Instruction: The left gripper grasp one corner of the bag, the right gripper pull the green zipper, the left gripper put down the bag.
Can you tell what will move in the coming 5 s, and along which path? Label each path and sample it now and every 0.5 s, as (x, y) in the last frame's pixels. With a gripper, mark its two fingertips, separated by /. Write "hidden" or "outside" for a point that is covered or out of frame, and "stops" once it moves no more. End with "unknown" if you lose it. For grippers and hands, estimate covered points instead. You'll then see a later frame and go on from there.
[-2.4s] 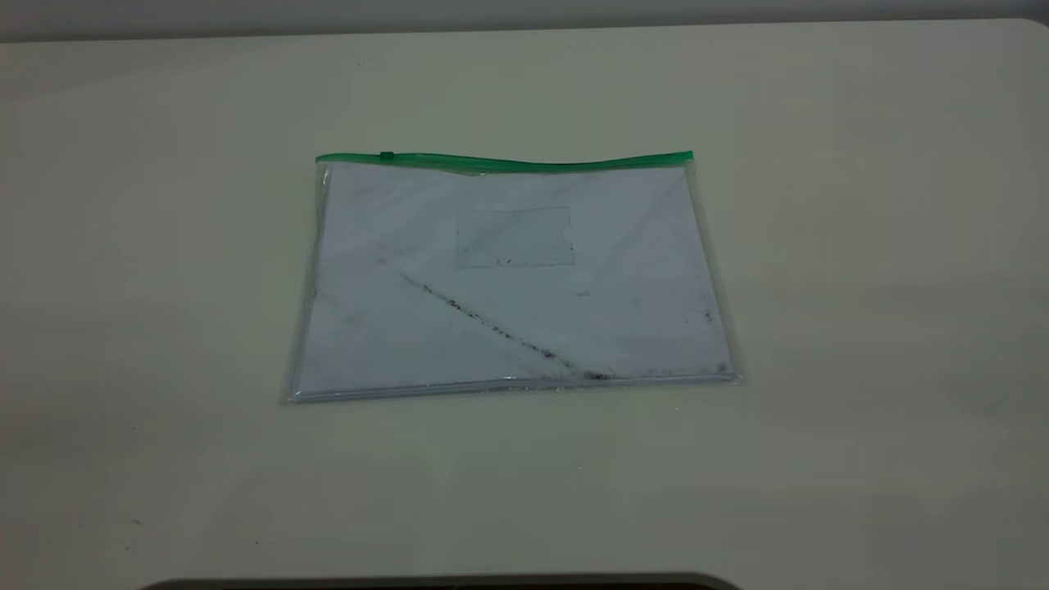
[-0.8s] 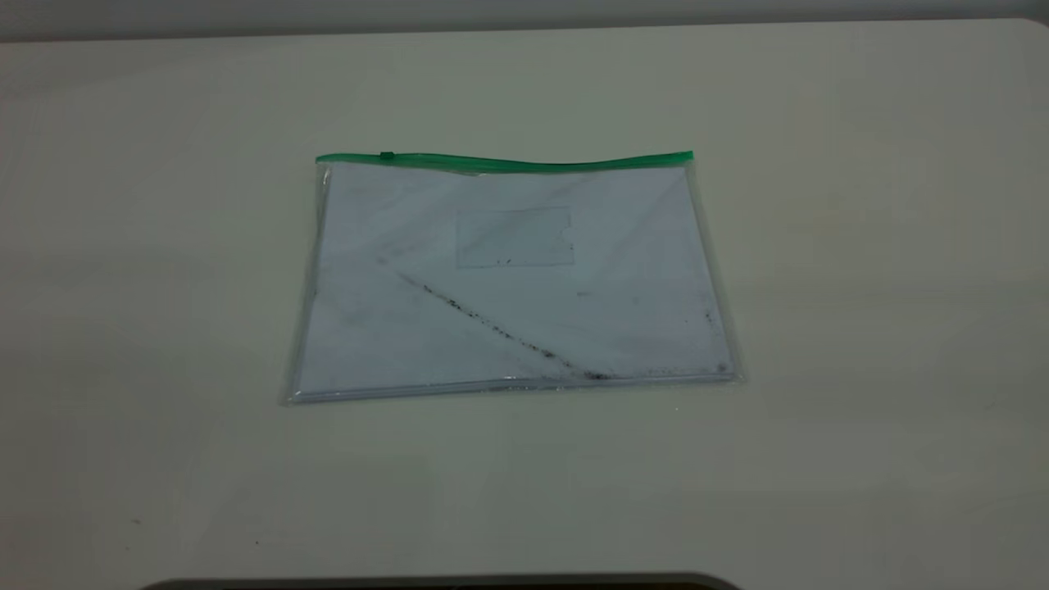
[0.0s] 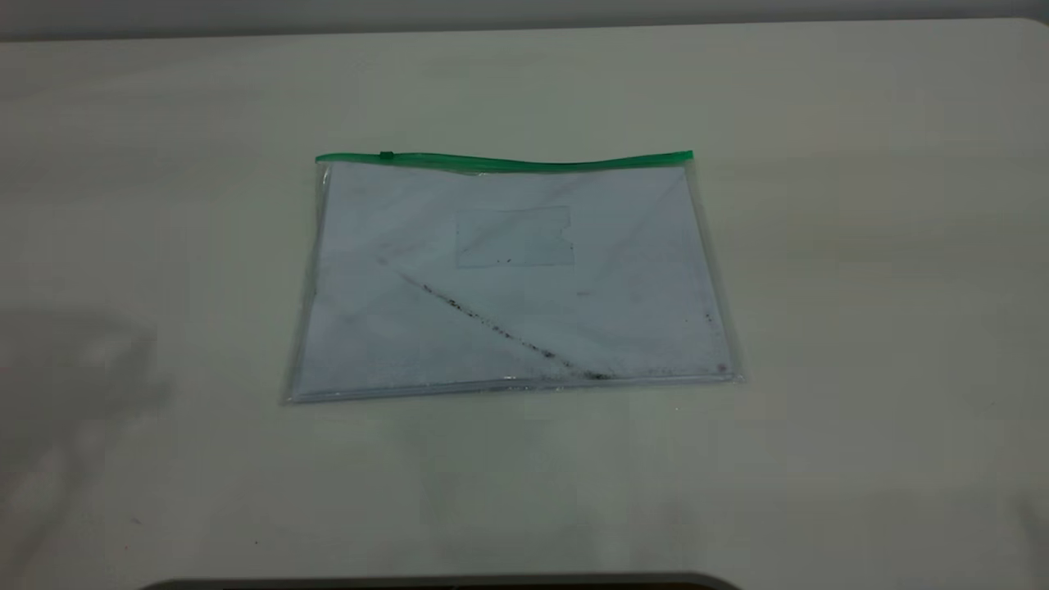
clear document bag with green zipper: (513, 274) (513, 274) (513, 274) (513, 274) (513, 274) (514, 259) (489, 259) (497, 262) (545, 266) (567, 268) (564, 260)
robot's left gripper: outside (76, 76)/(143, 61) (225, 123)/(271, 115) (281, 166)/(320, 157) (343, 194)/(381, 188) (390, 147)/(393, 147) (387, 102)/(386, 105) (450, 78)/(448, 82) (526, 69)/(524, 74) (555, 72)/(552, 77) (555, 71)/(553, 76)
robot's right gripper: outside outside outside outside outside outside outside (608, 34)/(644, 3) (559, 69)/(595, 41) (563, 86)/(599, 58) (578, 81)/(587, 74)

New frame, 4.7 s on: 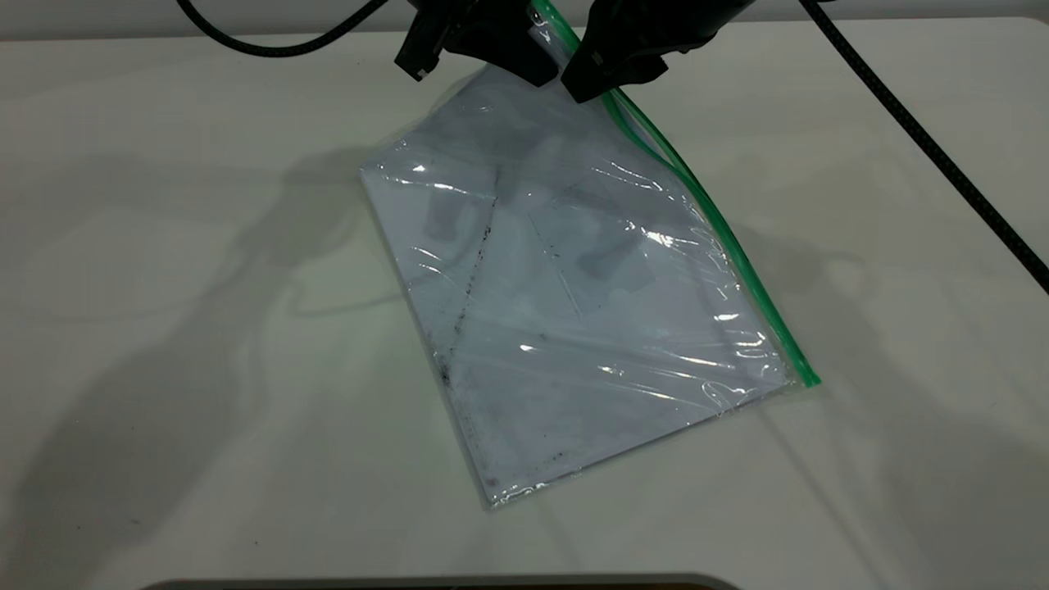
clear document bag with green zipper: (569, 269) (561, 255) (553, 242) (543, 240) (513, 246) (478, 245) (457, 241) (489, 291) (495, 303) stops
robot's left gripper: (555, 71)/(553, 76) (554, 68)/(552, 73) (516, 25)/(514, 30) (500, 26)/(499, 30) (459, 36)/(457, 40) (412, 40)/(411, 43) (406, 52)/(404, 55) (458, 53)/(454, 80) outside outside outside
robot's right gripper: (568, 88)/(596, 67) (579, 80)/(584, 76) (582, 77)/(586, 73) (613, 125)/(617, 122) (652, 197)/(656, 193) (709, 260)/(712, 257) (741, 273)/(747, 267) (693, 243)/(729, 211) (665, 23)/outside outside outside

